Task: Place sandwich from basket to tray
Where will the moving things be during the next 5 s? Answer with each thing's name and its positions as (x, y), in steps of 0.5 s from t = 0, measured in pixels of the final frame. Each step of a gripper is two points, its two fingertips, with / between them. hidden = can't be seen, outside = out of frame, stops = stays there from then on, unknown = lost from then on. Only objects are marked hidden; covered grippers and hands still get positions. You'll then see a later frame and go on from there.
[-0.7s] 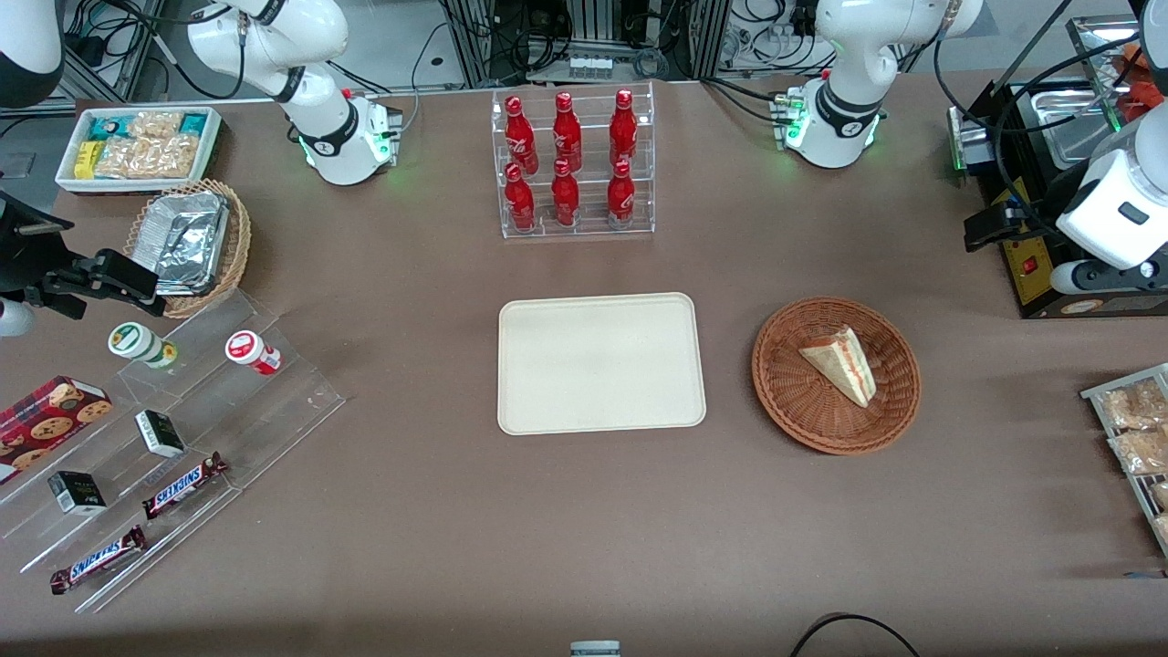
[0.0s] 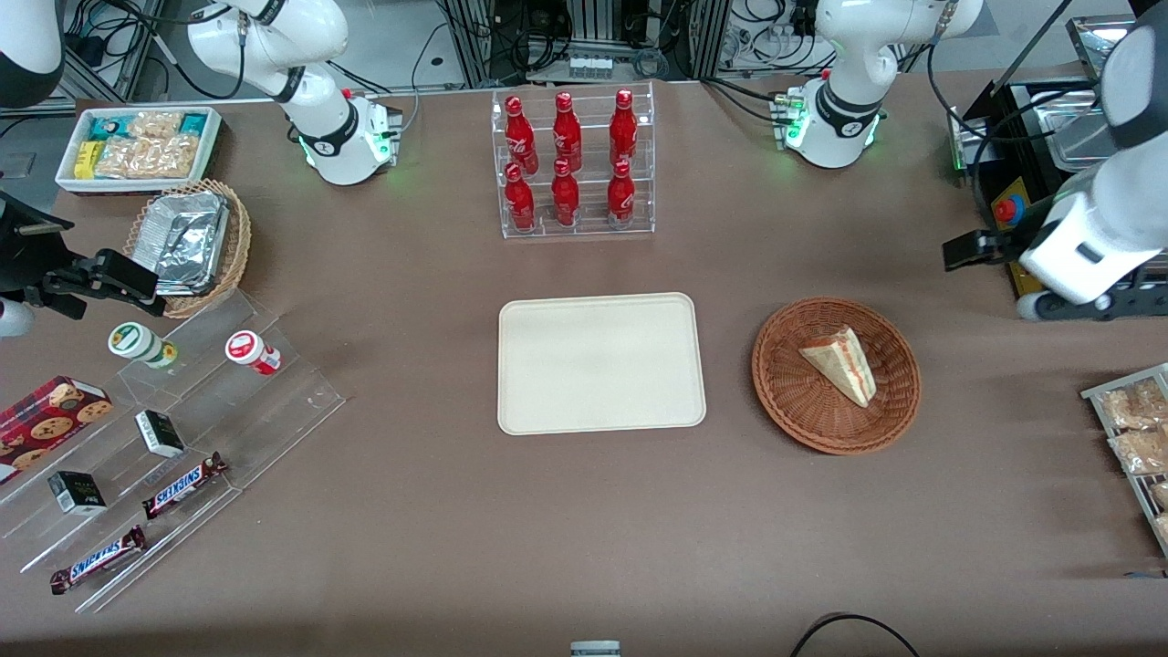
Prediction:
triangular sandwich: (841, 365) (841, 365) (841, 365) (841, 365) (841, 365) (841, 365) (841, 365) (846, 363) (832, 362) (785, 365) hidden
gripper: (952, 262)/(1025, 257) (893, 309)/(957, 308) (864, 337)/(920, 336) (848, 347)/(897, 329) (842, 352)/(878, 318) (836, 361)/(867, 324) (827, 368)/(854, 333) (834, 358)/(846, 342) (852, 344)/(859, 339) (791, 345)/(799, 342) (694, 344)/(702, 342)

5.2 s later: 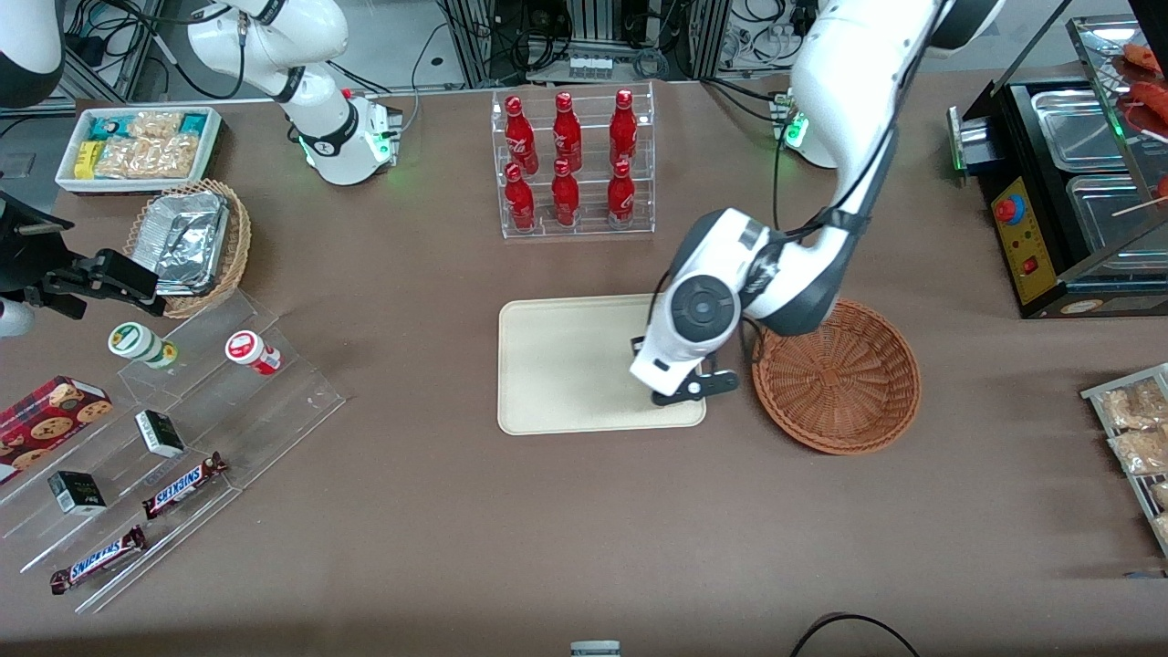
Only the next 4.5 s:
gripper: (668, 346)/(676, 345) (613, 349)/(620, 346) (593, 341)/(600, 339) (597, 348)/(608, 345) (579, 355)/(620, 343) (613, 342)/(666, 326) (715, 357)/(773, 344) (816, 331)/(880, 327) (896, 285)/(964, 286) (965, 229)/(1039, 232)

